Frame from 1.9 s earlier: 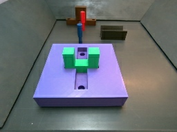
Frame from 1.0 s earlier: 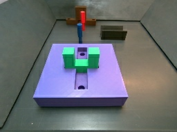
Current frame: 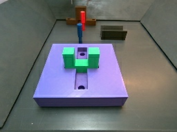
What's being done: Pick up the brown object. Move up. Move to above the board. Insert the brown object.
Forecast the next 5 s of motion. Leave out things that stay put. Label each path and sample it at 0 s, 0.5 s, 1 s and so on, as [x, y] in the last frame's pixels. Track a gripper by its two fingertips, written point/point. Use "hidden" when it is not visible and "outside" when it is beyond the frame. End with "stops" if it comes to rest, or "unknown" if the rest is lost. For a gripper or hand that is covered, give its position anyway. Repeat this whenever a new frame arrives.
brown T-shaped block: [81, 17] [81, 17] [81, 17] [80, 17] [80, 16] [80, 16] [79, 16] [79, 8] hidden hidden hidden
gripper: [87, 5]/[73, 3] [88, 10]/[74, 9] [87, 13]/[73, 12] [86, 15]/[73, 14] [83, 14]/[77, 13] [83, 14]/[77, 13] [82, 14]/[76, 14] [82, 7]/[76, 6] outside outside outside

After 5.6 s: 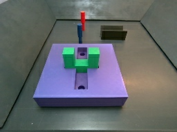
brown T-shaped block: hidden hidden hidden hidden hidden [82, 19] [82, 27] [80, 34] [81, 44] [81, 49] [81, 54]
gripper: outside outside outside outside outside [82, 11]/[77, 6] [81, 20]/[81, 14] [81, 26]/[83, 20] [81, 39]/[83, 31] [82, 44]/[84, 36] [81, 48]/[82, 41]

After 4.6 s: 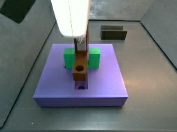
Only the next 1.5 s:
brown T-shaped block: [81, 50] [81, 55] [81, 59] [82, 61]
gripper: [82, 45]/[83, 37] [81, 50]/[82, 42] [81, 55]/[81, 47] [84, 56]/[84, 48]

